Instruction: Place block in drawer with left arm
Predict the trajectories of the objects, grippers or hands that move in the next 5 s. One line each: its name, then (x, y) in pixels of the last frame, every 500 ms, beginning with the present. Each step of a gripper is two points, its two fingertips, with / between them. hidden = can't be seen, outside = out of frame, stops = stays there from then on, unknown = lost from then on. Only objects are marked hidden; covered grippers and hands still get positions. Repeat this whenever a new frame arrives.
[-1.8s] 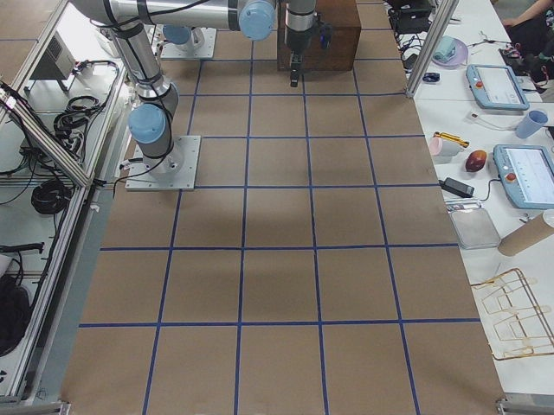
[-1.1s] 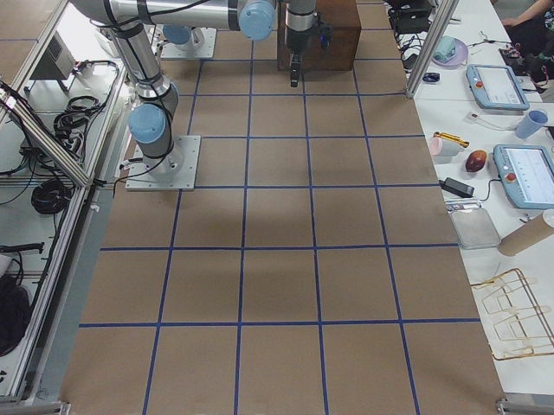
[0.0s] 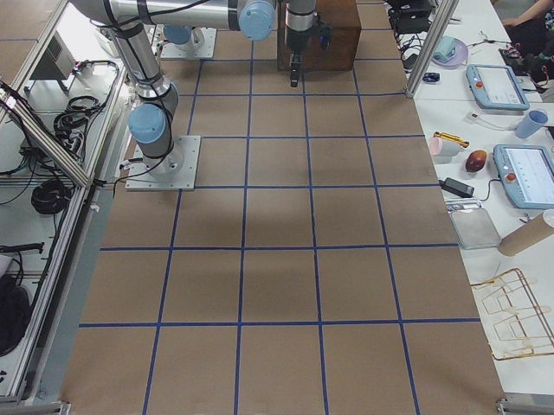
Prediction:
robot's left gripper: outside outside outside outside outside outside outside outside/(304, 1) (299, 4)/(302, 5) stops

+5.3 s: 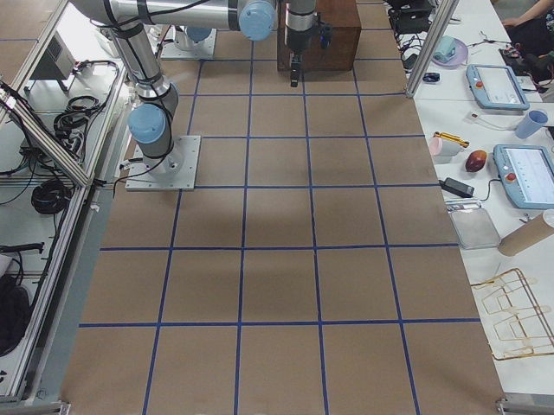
robot's left gripper: (300, 5)/(303, 7) (300, 2)/(302, 6) (299, 0)/(301, 4) outside/(300, 3) outside/(300, 1) stops

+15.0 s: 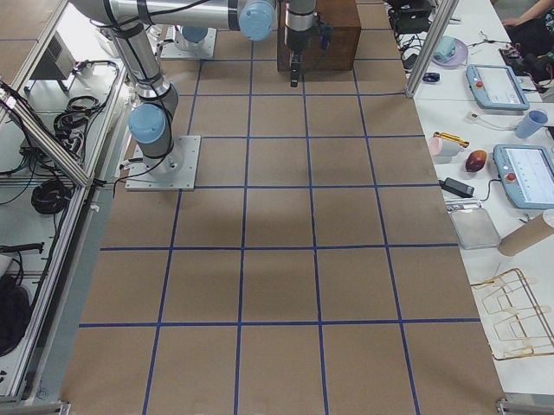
robot's left gripper: outside outside outside/(305, 1) outside outside outside outside outside outside stops

